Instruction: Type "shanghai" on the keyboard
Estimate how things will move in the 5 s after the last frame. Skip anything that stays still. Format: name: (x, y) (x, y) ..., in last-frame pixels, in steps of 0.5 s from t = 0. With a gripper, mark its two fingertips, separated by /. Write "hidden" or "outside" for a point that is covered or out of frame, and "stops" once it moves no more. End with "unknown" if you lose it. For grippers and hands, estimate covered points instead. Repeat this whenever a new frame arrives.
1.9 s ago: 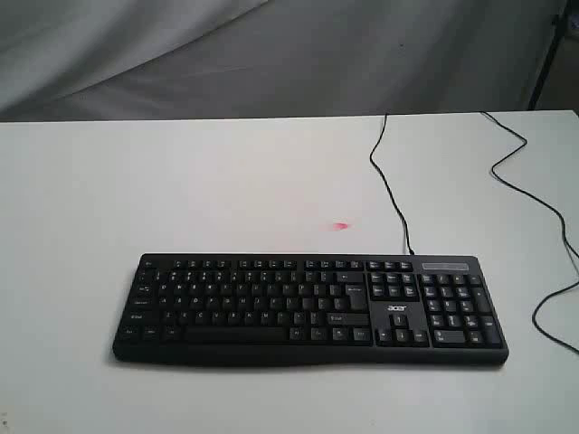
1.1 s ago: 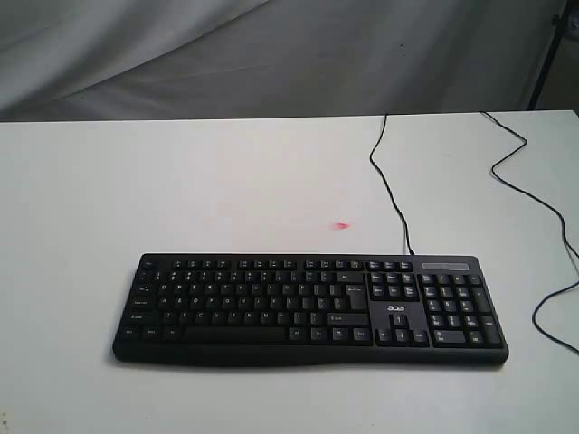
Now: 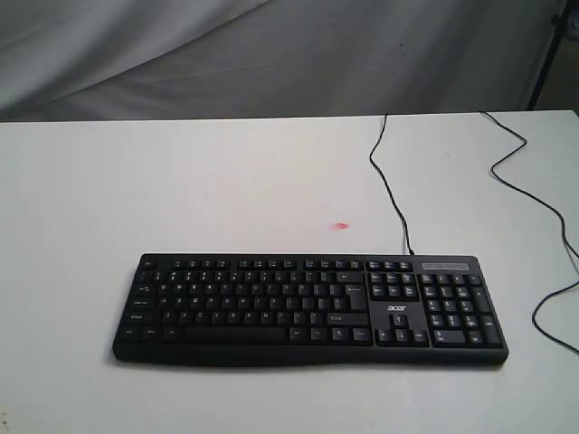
robot's right gripper: outside outside outside outside outside outside outside (262, 117)/(262, 117) (187, 234)/(187, 234) (175, 274)/(175, 274) (160, 289)/(160, 289)

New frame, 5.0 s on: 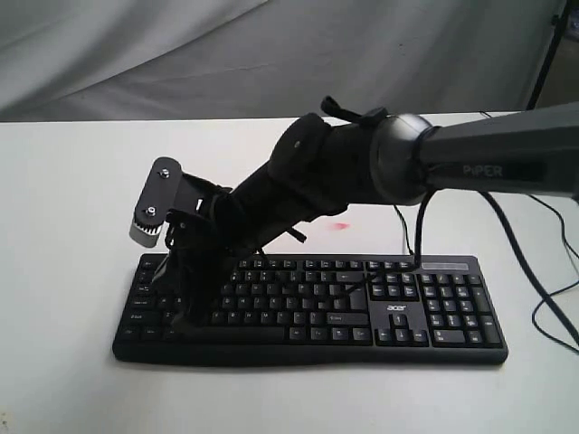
robot's right gripper: (159, 288)/(159, 288) (167, 289)/(167, 289) (173, 294)/(173, 294) (170, 297)/(170, 297) (171, 295)/(171, 295) (171, 295)/(171, 295) (171, 295)/(171, 295) (171, 296)/(171, 296) (174, 303)/(174, 303) (164, 292)/(164, 292) (189, 297)/(189, 297)

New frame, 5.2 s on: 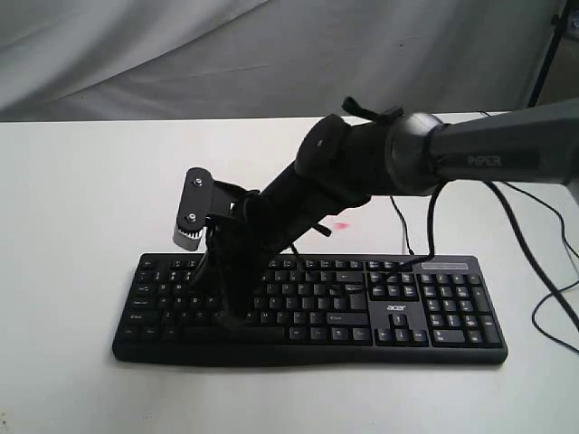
robot's right gripper: (197, 290)/(197, 290) (239, 285)/(239, 285) (235, 273)/(235, 273) (233, 287)/(233, 287) (237, 298)/(237, 298) (237, 300)/(237, 300) (238, 304)/(238, 304) (239, 306)/(239, 306) (228, 292)/(228, 292) (205, 285)/(205, 285) (161, 283)/(161, 283)

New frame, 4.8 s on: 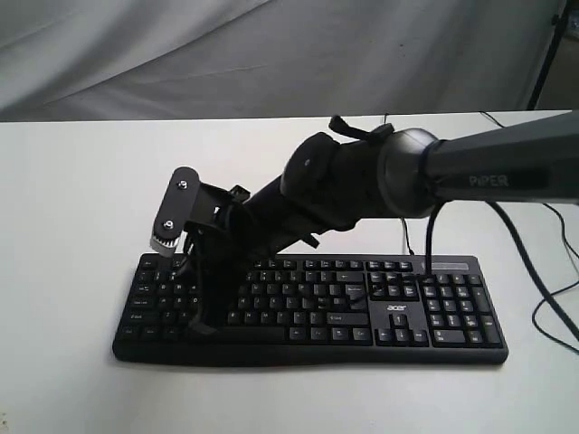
robot's right gripper: (183, 282)/(183, 282) (146, 287)/(146, 287) (152, 288)/(152, 288) (157, 299)/(157, 299) (157, 300)/(157, 300) (160, 303)/(160, 303) (154, 294)/(154, 294) (157, 296)/(157, 296) (216, 295)/(216, 295) (234, 309)/(234, 309) (239, 313)/(239, 313)

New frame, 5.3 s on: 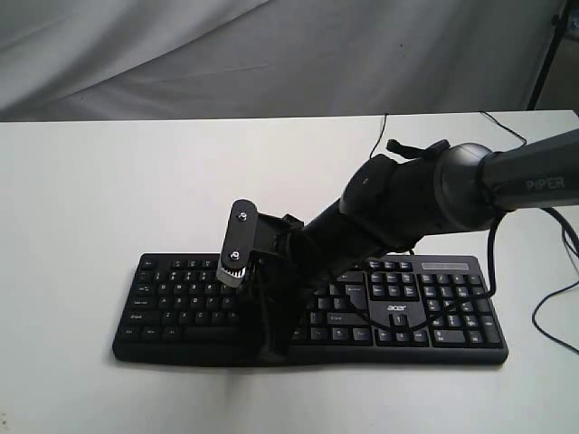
robot's right gripper: (239, 312)/(239, 312) (241, 315)/(241, 315) (241, 312)/(241, 312) (239, 302)/(239, 302) (221, 290)/(221, 290) (224, 297)/(224, 297) (221, 297)/(221, 297) (222, 301)/(222, 301) (217, 287)/(217, 287) (219, 291)/(219, 291) (225, 296)/(225, 296)

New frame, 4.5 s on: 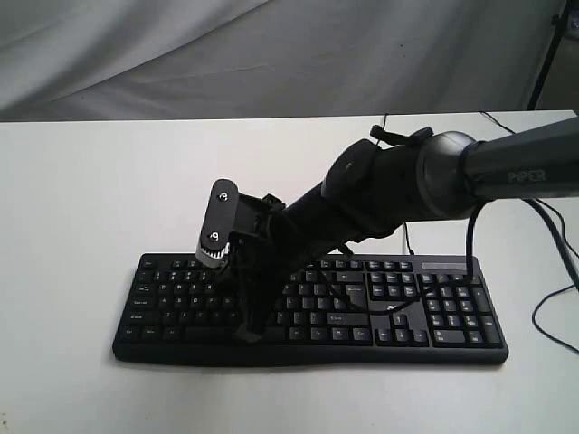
robot's right gripper: (219, 291)/(219, 291) (225, 296)/(225, 296) (235, 296)/(235, 296) (236, 297)/(236, 297) (235, 299)/(235, 299) (234, 300)/(234, 300) (231, 295)/(231, 295) (188, 297)/(188, 297) (161, 299)/(161, 299) (153, 295)/(153, 295) (153, 298)/(153, 298)

